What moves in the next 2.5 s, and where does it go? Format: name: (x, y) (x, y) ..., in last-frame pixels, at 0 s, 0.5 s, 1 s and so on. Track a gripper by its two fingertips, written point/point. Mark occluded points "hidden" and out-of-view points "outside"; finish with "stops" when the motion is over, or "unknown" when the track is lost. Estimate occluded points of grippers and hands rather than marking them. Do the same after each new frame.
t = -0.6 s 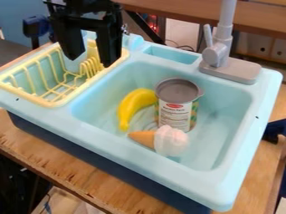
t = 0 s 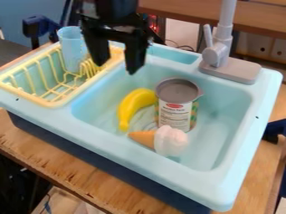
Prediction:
tin can with gray lid: (177, 105) (177, 105) (177, 105) (177, 105) (185, 108) (200, 113)
black robot gripper: (100, 65)/(131, 74) (114, 69)/(144, 79) (118, 67)/(146, 79) (122, 72)/(148, 85) (128, 81)/(154, 94) (135, 96)/(161, 109)

